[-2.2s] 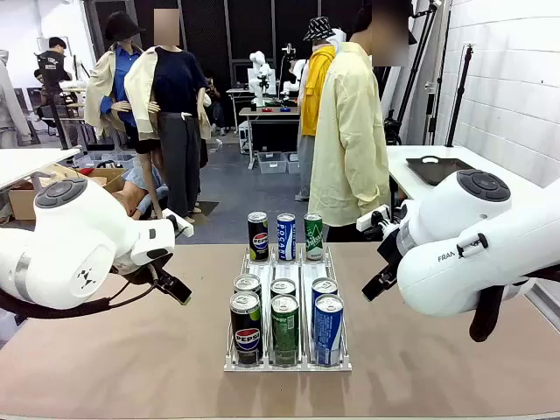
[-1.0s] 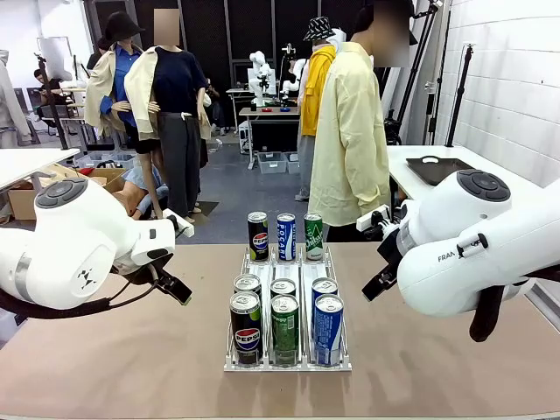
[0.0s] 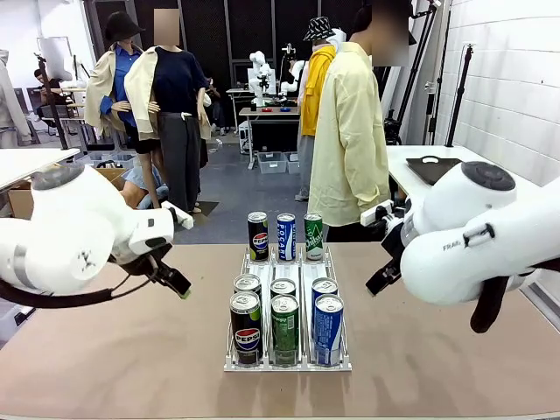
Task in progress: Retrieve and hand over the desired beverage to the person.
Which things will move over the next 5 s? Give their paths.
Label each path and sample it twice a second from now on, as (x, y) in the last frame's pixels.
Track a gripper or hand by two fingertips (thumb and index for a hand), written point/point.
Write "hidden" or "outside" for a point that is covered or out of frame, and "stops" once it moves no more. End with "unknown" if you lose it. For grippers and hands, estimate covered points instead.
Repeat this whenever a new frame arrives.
black serving tray: (447, 171) (448, 171) (449, 171) (450, 171) (444, 162) (438, 152) (414, 155) (365, 163) (317, 172) (293, 178) (289, 181)
hand on the left: outside outside outside (466, 174)/(467, 183) (453, 164)/(454, 173) (440, 154)/(440, 164) (390, 149)/(386, 165) (327, 153)/(320, 170) (275, 160)/(265, 176) (252, 167)/(239, 182) (248, 170)/(234, 184)
hand on the right: outside outside outside outside outside (431, 125)/(431, 136) (428, 129)/(431, 143) (393, 140)/(402, 156) (356, 150)/(368, 168) (339, 157)/(348, 174) (336, 160)/(345, 178)
robot's left gripper: (185, 297)/(157, 280) (158, 234)/(137, 234) (99, 191)/(89, 213) (66, 195)/(62, 221) (69, 195)/(65, 220) (69, 195)/(64, 221) (68, 194)/(65, 220) (46, 190)/(54, 218) (49, 197)/(58, 220) (54, 197)/(63, 218) (54, 197)/(63, 218)
robot's right gripper: (398, 273)/(371, 292) (425, 233)/(396, 239) (458, 206)/(444, 191) (489, 203)/(494, 180) (490, 207)/(494, 184) (490, 208)/(494, 185) (490, 206)/(495, 183) (493, 203)/(499, 180) (494, 200)/(499, 175) stops

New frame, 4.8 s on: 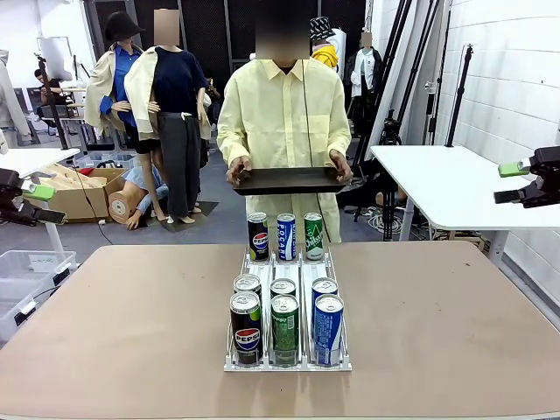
black serving tray: (290, 180) (287, 181) (288, 182) (291, 185) (292, 192) (292, 196) stops
black Pepsi can: (258, 236) (258, 236) (258, 236) (258, 236) (258, 236) (258, 236) (257, 233) (252, 213) (243, 173) (236, 145) (236, 139)
hand on the left: (248, 170)/(235, 184) (246, 170)/(233, 184) (242, 173)/(233, 185) (244, 176)/(235, 189) (260, 180)/(243, 191) (270, 211)/(247, 221) (268, 224)/(245, 237) (263, 206)/(241, 220) (254, 166)/(231, 180) (248, 139)/(224, 152) (248, 133)/(225, 146)
hand on the right: (337, 159)/(346, 178) (335, 160)/(344, 179) (340, 168)/(346, 181) (343, 178)/(349, 187) (343, 186)/(348, 194) (343, 190)/(347, 199) (344, 192)/(347, 200) stops

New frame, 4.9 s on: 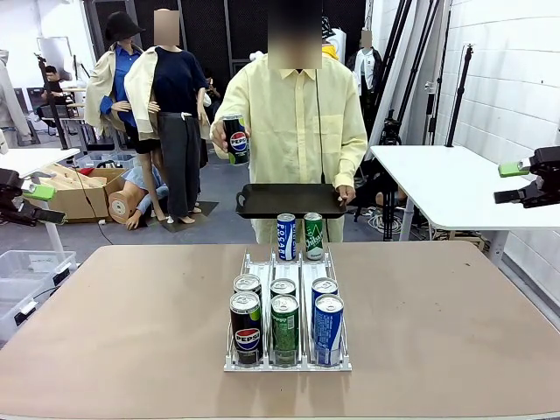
black Pepsi can: (236, 139) (236, 139) (241, 153) (252, 193) (261, 235) stops
hand on the left: (248, 133)/(225, 146) (248, 133)/(225, 146) (251, 147)/(229, 159) (262, 186)/(240, 198) (271, 225)/(249, 239) (261, 214)/(235, 226) (248, 199)/(230, 210) (241, 192)/(230, 203) stops
robot's left gripper: (54, 197)/(63, 218) (54, 197)/(63, 218) (54, 197)/(63, 218) (54, 197)/(63, 218) (54, 197)/(63, 218) (54, 197)/(63, 218) (54, 197)/(63, 218) (97, 194)/(102, 216) (149, 208)/(142, 224) (194, 230)/(174, 239) (216, 252)/(187, 254)

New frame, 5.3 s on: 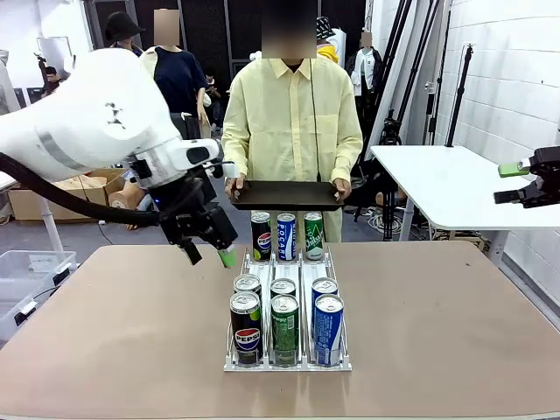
robot's left gripper: (231, 265)/(199, 261) (247, 278)/(211, 268) (262, 285)/(226, 272) (264, 287)/(227, 273) (260, 290)/(222, 276) (259, 293)/(221, 278) (262, 294)/(224, 279) (262, 296)/(224, 281) (262, 296)/(224, 281) (261, 297)/(222, 284) (264, 306)/(224, 293)

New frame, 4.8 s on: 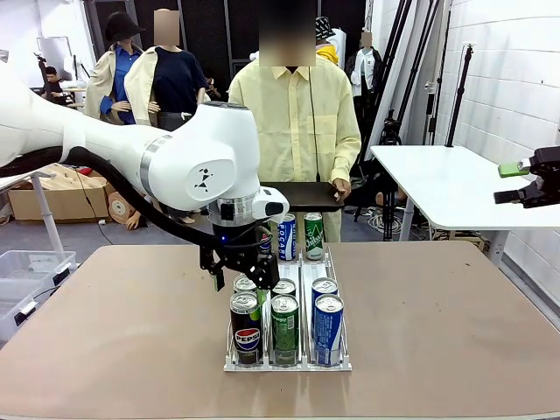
black Pepsi can: (247, 329) (247, 329) (247, 329) (247, 329) (247, 329) (247, 329) (247, 328) (248, 328) (248, 327) (247, 322) (226, 307)
robot's left gripper: (261, 302)/(222, 289) (269, 310)/(230, 298) (271, 315)/(230, 304) (270, 316)/(228, 306) (267, 318)/(225, 309) (266, 318)/(227, 311) (263, 318)/(234, 312) (264, 317)/(235, 311) (265, 316)/(235, 311) (262, 311)/(233, 306) (251, 289)/(221, 285)

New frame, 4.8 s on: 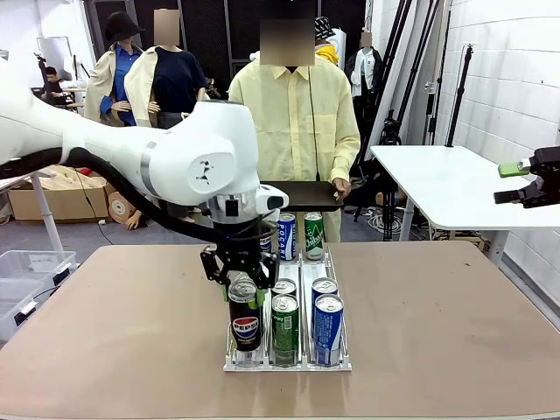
black serving tray: (287, 195) (287, 195) (288, 196) (288, 196) (288, 196) (288, 196) (290, 192) (292, 185) (290, 182) (285, 192) (285, 207)
black Pepsi can: (245, 316) (197, 293) (149, 270) (108, 253) (101, 259) stops
black Pepsi can: (248, 307) (247, 315) (247, 323) (247, 329) stops
hand on the left: outside outside outside (236, 190)/(232, 201) (236, 190)/(232, 201) (236, 190)/(233, 201) (237, 185)/(233, 196) (236, 177)/(232, 188) (228, 174)/(224, 185) (217, 187)/(212, 199) (212, 202)/(206, 214)
hand on the right: (340, 188)/(343, 199) (340, 188)/(343, 199) (340, 189)/(343, 199) (340, 189)/(343, 199) (341, 189)/(343, 199) (341, 189)/(344, 199) (343, 186)/(346, 196) (348, 180)/(351, 190) (353, 175)/(357, 187) (354, 184)/(360, 195) (358, 198)/(365, 209)
robot's left gripper: (261, 304)/(231, 299) (228, 259)/(198, 255) (180, 224)/(149, 221) (116, 231)/(85, 230) (113, 237)/(82, 236) stops

